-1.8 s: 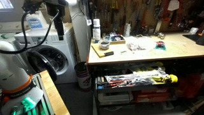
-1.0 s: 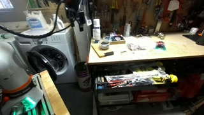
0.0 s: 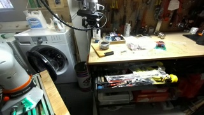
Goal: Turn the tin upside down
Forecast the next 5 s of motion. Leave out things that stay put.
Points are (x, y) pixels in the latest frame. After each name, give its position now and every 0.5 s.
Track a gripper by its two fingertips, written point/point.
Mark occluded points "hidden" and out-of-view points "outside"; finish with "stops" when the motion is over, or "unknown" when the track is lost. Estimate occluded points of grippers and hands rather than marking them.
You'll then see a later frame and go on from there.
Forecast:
small round metal tin: (105, 44) (105, 44) (105, 44) (105, 44) (105, 44) (106, 44) (107, 44) (108, 43) (108, 37) (106, 34) hidden
gripper: (97, 34)/(87, 32) (100, 35)/(91, 33) (105, 39)/(97, 37) (107, 43)/(100, 40) (106, 44)/(101, 41) (106, 45)/(102, 43) (104, 45)/(104, 45) (106, 41)/(105, 41) (106, 33)/(105, 32) (103, 30)/(103, 30) (101, 31)/(101, 30)

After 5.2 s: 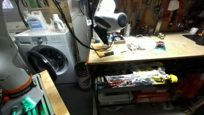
small round metal tin: hidden hidden hidden hidden hidden hidden hidden (95, 34) (94, 38) (97, 42) (99, 47)
gripper: (100, 31)/(100, 30) (101, 30)/(100, 30) (100, 30)/(100, 29) (101, 29)/(101, 29) (101, 29)/(101, 29) (101, 29)/(101, 29) (96, 30)/(96, 29) (92, 35)/(92, 34) (92, 36)/(92, 35) (97, 38)/(97, 38) (101, 43)/(101, 43)

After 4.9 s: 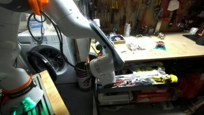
small round metal tin: (99, 46) (99, 50) (99, 53) (99, 54) (101, 53) hidden hidden (102, 55) (102, 55) (102, 54) (102, 53)
gripper: (100, 42)/(100, 42) (100, 45)/(100, 45) (102, 47)/(102, 47) (102, 49)/(103, 46) (103, 52)/(105, 45) (106, 51)/(107, 43) (107, 53)/(109, 44) (105, 54)/(107, 44) (103, 56)/(104, 46) (103, 56)/(102, 47) (102, 55)/(100, 46)

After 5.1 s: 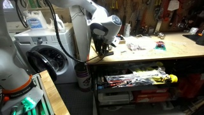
gripper: (102, 55)/(100, 47) (104, 55)/(100, 48) (106, 53)/(101, 47) (106, 51)/(101, 45) (105, 52)/(99, 46) (104, 52)/(98, 47) (104, 52)/(98, 47) (104, 50)/(98, 46) (105, 49)/(98, 45) (104, 49)/(96, 46) (104, 50)/(95, 47)

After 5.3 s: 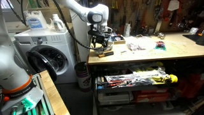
small round metal tin: (99, 50) (101, 50) (101, 50) (101, 50) (101, 50) (101, 50) (101, 50) (99, 49) (98, 35) (101, 35) (105, 36)
gripper: (104, 51)/(95, 49) (106, 50)/(98, 48) (106, 49)/(98, 48) (105, 50)/(97, 47) (105, 51)/(97, 48) (105, 51)/(97, 49) (105, 52)/(97, 49) (103, 50)/(95, 47) (102, 40)/(94, 38) (108, 39)/(100, 37) (113, 41)/(105, 39)

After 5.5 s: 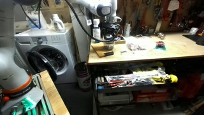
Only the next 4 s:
small round metal tin: (108, 37) (107, 39) (107, 42) (106, 43) (106, 44) stops
gripper: (113, 41)/(106, 39) (113, 41)/(105, 39) (110, 43)/(102, 40) (108, 43)/(101, 41) (109, 43)/(101, 41) (111, 41)/(102, 39) (111, 41)/(102, 39) (108, 37)/(100, 35) (104, 35)/(97, 34)

